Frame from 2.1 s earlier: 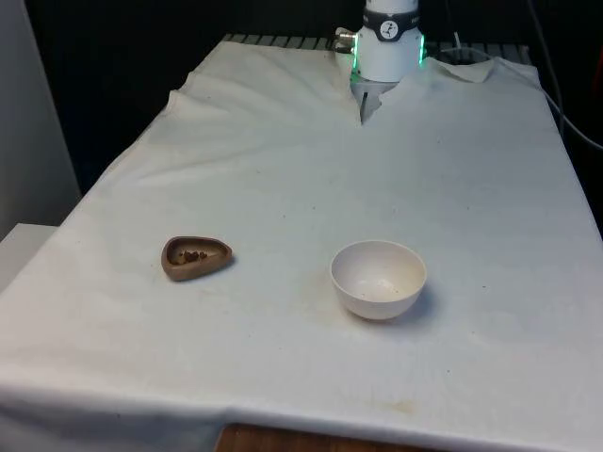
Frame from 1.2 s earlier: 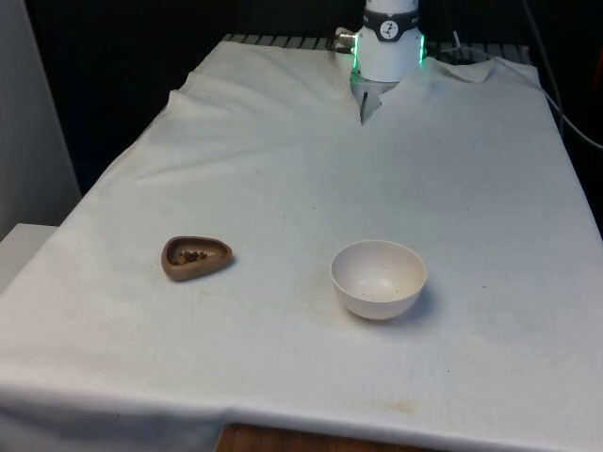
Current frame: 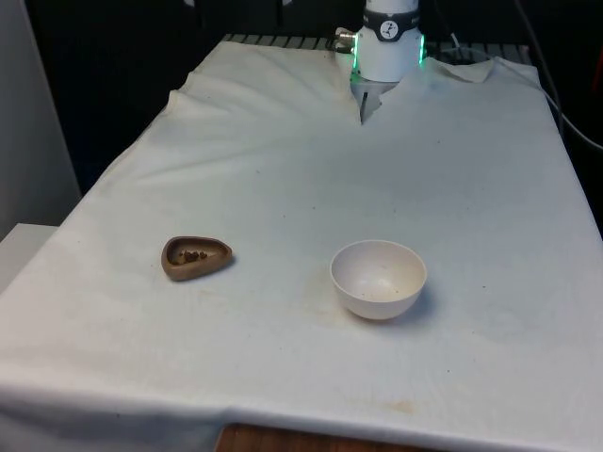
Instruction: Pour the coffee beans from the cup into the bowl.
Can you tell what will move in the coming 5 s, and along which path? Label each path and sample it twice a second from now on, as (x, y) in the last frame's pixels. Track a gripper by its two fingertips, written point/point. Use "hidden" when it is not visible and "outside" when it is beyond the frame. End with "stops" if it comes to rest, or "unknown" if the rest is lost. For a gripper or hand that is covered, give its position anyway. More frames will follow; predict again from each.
black robot gripper: (202, 27)/(280, 26) (180, 71)/(257, 70) (159, 114)/(235, 114) (141, 154)/(215, 153) (135, 177)/(207, 176) (129, 201)/(198, 199) (124, 222)/(191, 220) (122, 233)/(188, 232) (115, 242)/(180, 245) (106, 244)/(170, 251) (105, 241)/(168, 248)

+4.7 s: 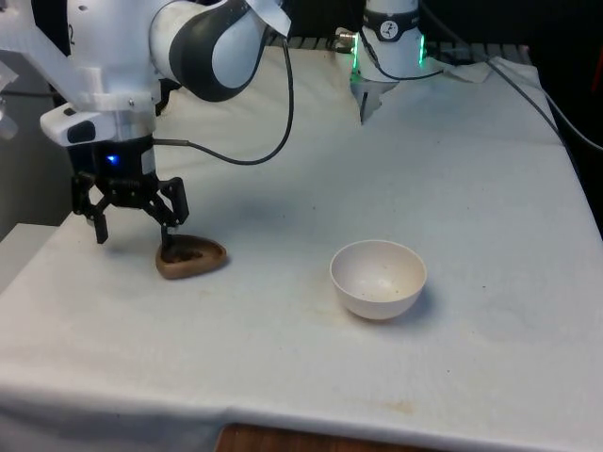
black robot gripper: (102, 242)/(167, 250) (106, 240)/(170, 248) (113, 236)/(175, 244) (115, 234)/(176, 242) (120, 236)/(179, 242) (124, 237)/(182, 242) (127, 238)/(185, 241) (129, 240)/(187, 242) (130, 241)/(186, 244) (126, 240)/(182, 243) (128, 242)/(180, 245)

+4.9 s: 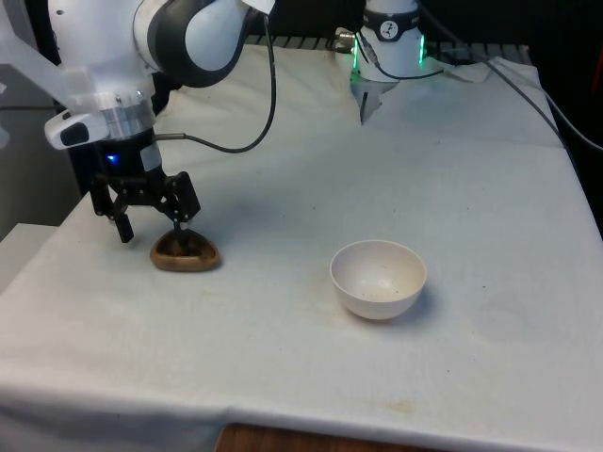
brown wooden cup: (185, 250) (184, 250) (183, 249) (182, 247) (180, 237) (180, 223) (183, 202) (184, 181) (190, 161) (206, 142) (237, 136)
coffee beans: (182, 250) (181, 249) (180, 248) (179, 245) (176, 235) (176, 222) (179, 202) (181, 180) (187, 160) (202, 141) (233, 135)
black robot gripper: (126, 241)/(182, 245) (135, 244)/(174, 247) (144, 248)/(166, 248) (150, 249)/(160, 248) (148, 239)/(157, 238) (146, 226)/(156, 225) (147, 206)/(157, 204) (148, 185)/(159, 183) (152, 165)/(163, 163) (165, 147)/(177, 145) (194, 141)/(207, 140)

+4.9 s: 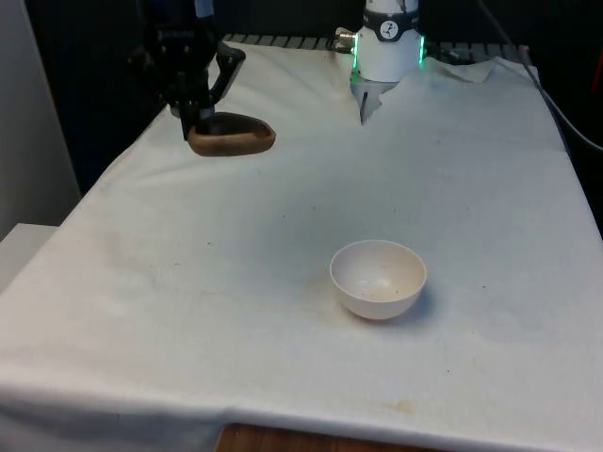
brown wooden cup: (230, 135) (264, 140) (297, 146) (324, 153) (339, 161) (348, 167) (351, 169) (355, 174) (359, 180) (354, 186) (345, 190)
coffee beans: (226, 134) (260, 140) (294, 146) (321, 153) (336, 161) (345, 167) (348, 169) (353, 174) (357, 180) (354, 185) (347, 191)
black robot gripper: (187, 139)/(201, 138) (220, 145)/(234, 144) (253, 151)/(267, 150) (279, 157)/(295, 157) (294, 163)/(310, 163) (303, 164)/(319, 166) (308, 163)/(324, 165) (314, 163)/(329, 167) (320, 164)/(334, 171) (318, 165)/(331, 174) (312, 166)/(323, 176)

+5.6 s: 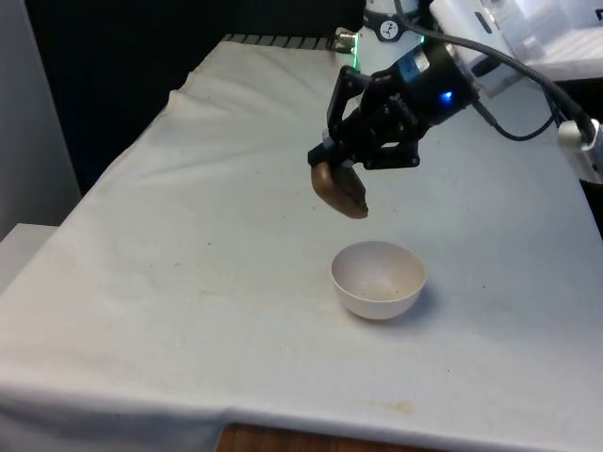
brown wooden cup: (339, 187) (348, 181) (352, 182) (357, 191) (366, 186) (373, 184) (379, 184) (384, 188) (380, 187) (384, 177) (388, 168)
coffee beans: (345, 191) (364, 230) (378, 294) (378, 294) (378, 294) (378, 294) (381, 291) (388, 284) (370, 294) stops
black robot gripper: (310, 159)/(320, 170) (323, 148)/(332, 161) (329, 147)/(336, 161) (334, 156)/(342, 169) (346, 149)/(352, 164) (357, 145)/(361, 161) (367, 145)/(370, 160) (375, 150)/(377, 164) (375, 150)/(375, 164) (382, 139)/(382, 154) (389, 129)/(388, 144)

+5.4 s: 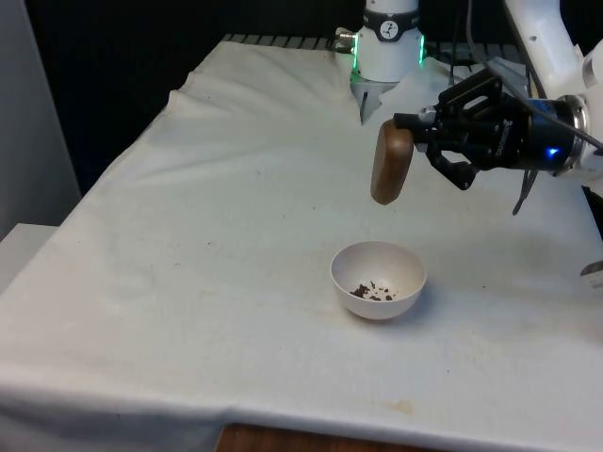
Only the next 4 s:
brown wooden cup: (391, 161) (393, 156) (396, 150) (399, 148) (401, 138) (401, 119) (402, 102) (402, 94) (392, 96)
black robot gripper: (395, 121)/(393, 136) (395, 114)/(394, 130) (396, 105)/(395, 121) (396, 102)/(397, 118) (396, 89)/(397, 106) (395, 69)/(397, 86) (395, 50)/(397, 68) (393, 42)/(395, 60) (380, 45)/(384, 62)

